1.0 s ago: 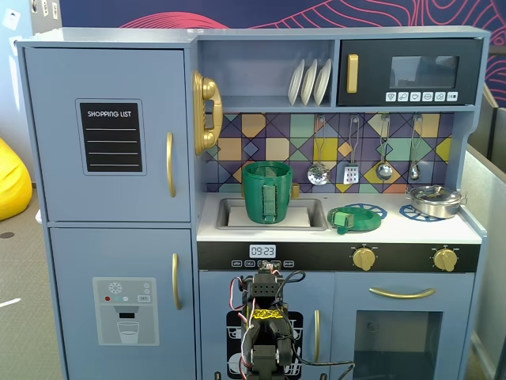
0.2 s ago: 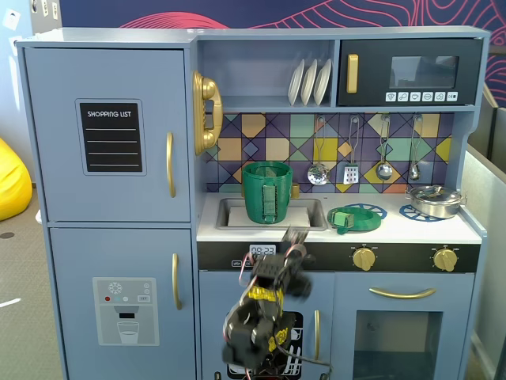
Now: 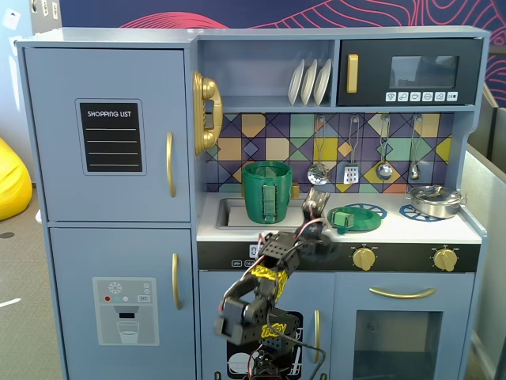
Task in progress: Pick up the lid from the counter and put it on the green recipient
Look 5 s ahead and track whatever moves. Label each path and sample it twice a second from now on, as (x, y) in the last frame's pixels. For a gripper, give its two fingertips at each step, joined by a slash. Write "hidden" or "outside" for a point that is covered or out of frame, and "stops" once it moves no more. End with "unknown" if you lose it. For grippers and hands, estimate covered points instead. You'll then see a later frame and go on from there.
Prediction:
green plastic lid: (354, 219) (354, 219) (354, 219) (353, 219) (338, 178) (296, 155) (271, 155) (269, 160) (267, 167) stops
black robot gripper: (332, 226)/(315, 223) (348, 217)/(328, 214) (353, 219)/(334, 216) (349, 220)/(338, 218) (336, 180)/(325, 178) (299, 157)/(288, 157) (277, 156)/(266, 156) (275, 161)/(264, 161) (276, 167)/(263, 167) (288, 159)/(270, 158) (294, 174)/(277, 173)

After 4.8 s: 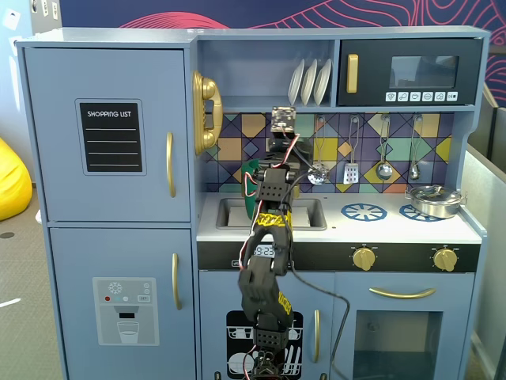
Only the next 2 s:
black robot gripper: (299, 147)/(281, 146) (286, 214)/(272, 213) (275, 269)/(265, 269) (272, 274)/(262, 274) (270, 277)/(260, 277)

